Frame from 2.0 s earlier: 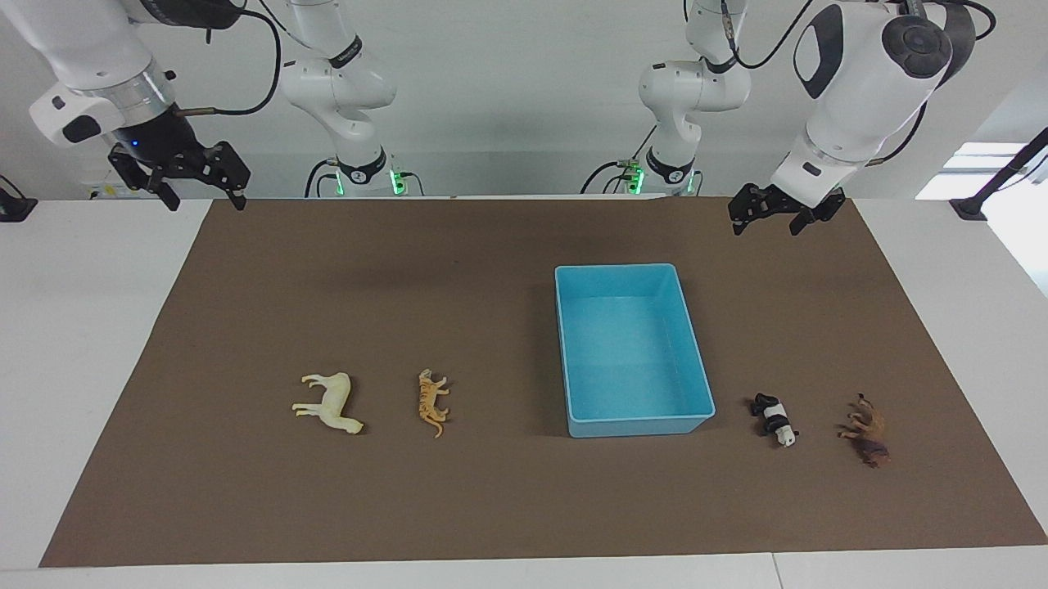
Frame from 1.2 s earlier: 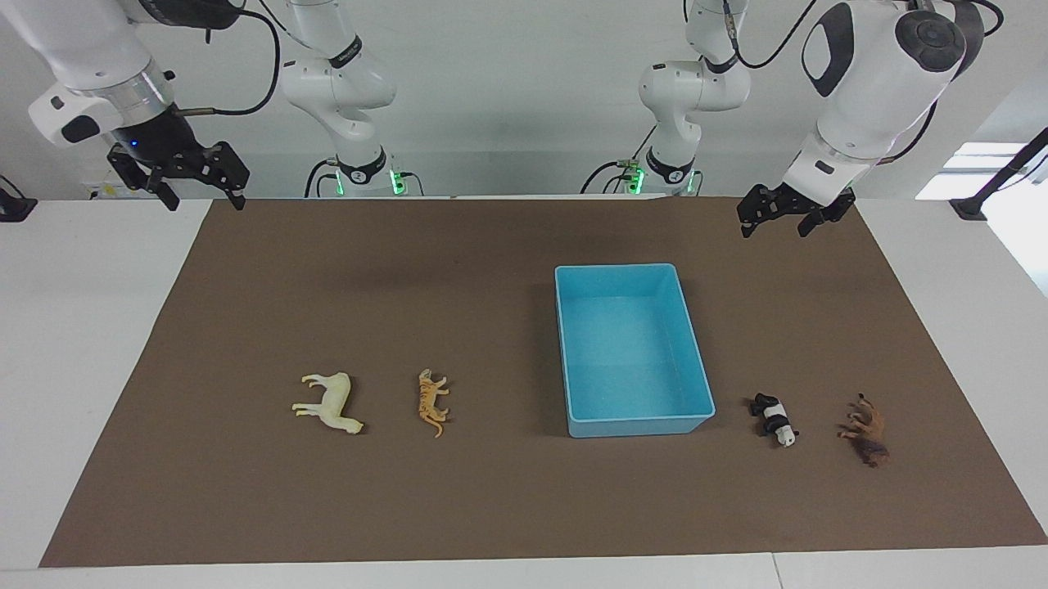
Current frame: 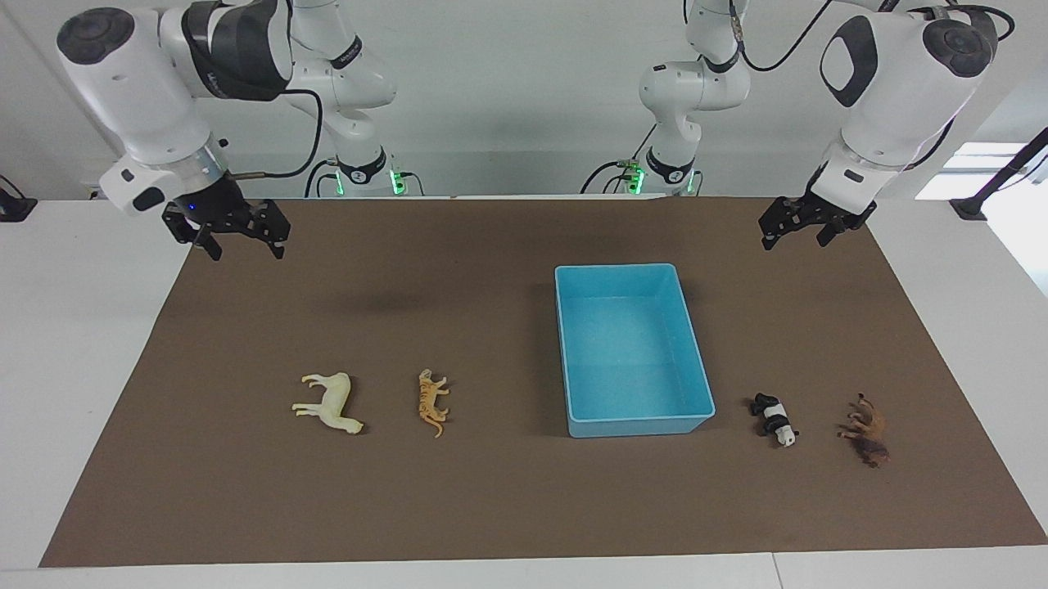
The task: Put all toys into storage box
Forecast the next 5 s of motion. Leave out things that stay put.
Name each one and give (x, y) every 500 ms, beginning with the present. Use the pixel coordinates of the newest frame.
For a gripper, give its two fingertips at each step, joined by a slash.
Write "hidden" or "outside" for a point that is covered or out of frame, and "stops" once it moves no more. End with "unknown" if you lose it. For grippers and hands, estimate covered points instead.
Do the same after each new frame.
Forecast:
robot's left gripper: (770, 245)/(820, 241) (770, 246)/(821, 242) (770, 247)/(821, 243) (772, 287)/(822, 282) (782, 372)/(828, 364) (780, 424)/(824, 414) (771, 427)/(815, 418) (761, 426)/(804, 417) (758, 424)/(800, 416) (766, 426)/(784, 421) (777, 414)/(794, 408)
robot's right gripper: (219, 256)/(277, 254) (261, 326)/(315, 323) (279, 364)/(331, 360) (291, 391)/(341, 387) (296, 396)/(346, 392) (299, 404)/(348, 399) (302, 406)/(348, 402) (300, 405)/(349, 401) (300, 401)/(348, 400) (305, 404)/(349, 405) (318, 407)/(339, 408)

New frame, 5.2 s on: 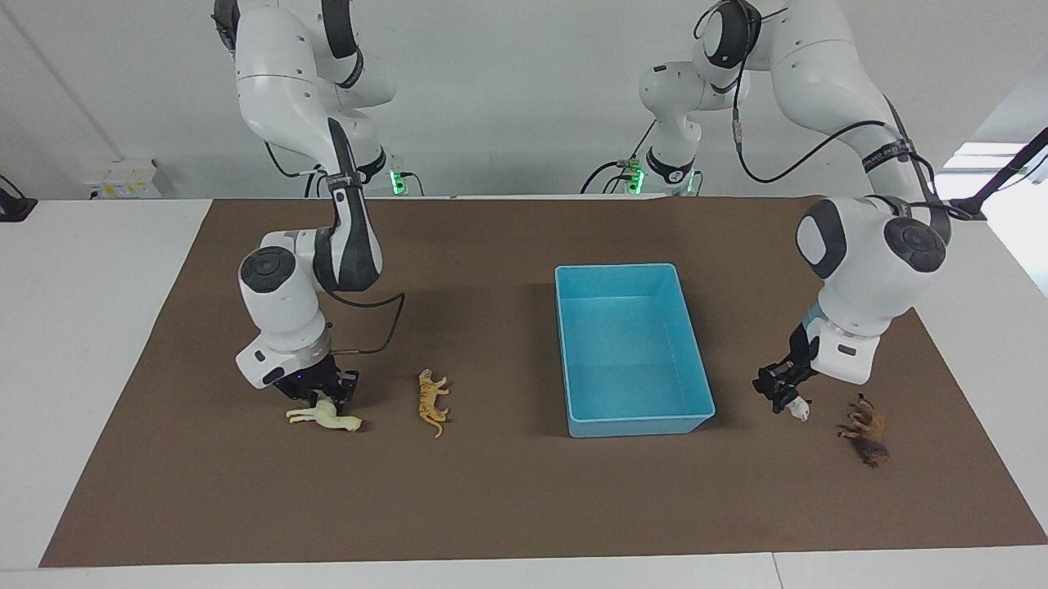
cream toy horse: (326, 409) (319, 411) (308, 396) (416, 363) (553, 333) (614, 325) stops
black and white toy panda: (784, 396) (637, 348) (593, 365) stops
brown toy lion: (868, 432) (868, 432) (868, 432) (868, 432) (868, 432) (868, 432) (868, 432) (868, 432) (868, 432) (862, 427) (806, 380)
robot's left gripper: (770, 395)/(787, 388) (620, 347)/(638, 339) (634, 344)/(674, 325) (733, 349)/(777, 336) (803, 364)/(851, 355) (824, 404)/(872, 395) (864, 434)/(910, 422) (864, 444)/(910, 433) (856, 448)/(899, 437) (853, 450)/(873, 444) (831, 418)/(848, 408)
robot's right gripper: (317, 409)/(339, 409) (310, 410)/(332, 410) (299, 393)/(322, 393) (399, 362)/(424, 361) (557, 327)/(580, 323) (608, 329)/(628, 325) (593, 318)/(641, 318) (485, 336)/(540, 340) (416, 393)/(467, 393) (404, 398)/(452, 398) (402, 400)/(450, 400)

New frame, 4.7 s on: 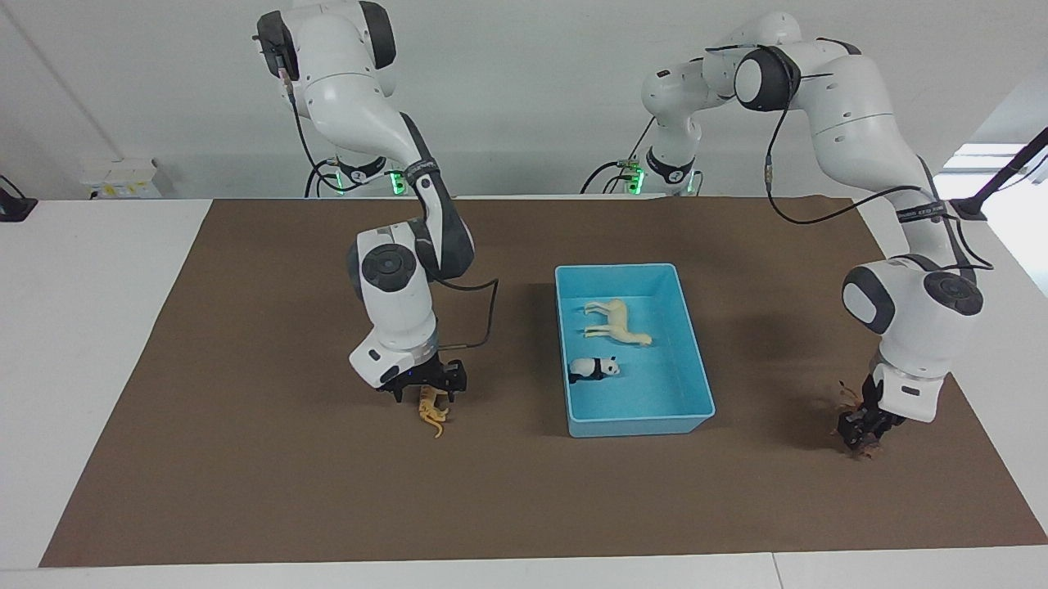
orange toy tiger: (431, 401) (431, 401) (431, 401) (434, 405) (439, 396) (552, 356) (597, 348) (606, 347) (599, 347) stops
brown toy lion: (858, 424) (780, 358) (647, 337) (639, 359) stops
robot's left gripper: (854, 446)/(873, 439) (782, 387)/(799, 375) (643, 357)/(659, 346) (652, 338)/(687, 314) (739, 285)/(785, 273) (761, 261)/(811, 255) (762, 240)/(813, 236) stops
robot's right gripper: (401, 400)/(449, 400) (402, 400)/(449, 400) (408, 401)/(452, 400) (423, 405)/(439, 405) (427, 393)/(444, 393) (543, 353)/(561, 352) (619, 329)/(635, 326) (580, 337)/(630, 337) (378, 382)/(437, 380) (232, 363)/(295, 357) (220, 273)/(277, 268)

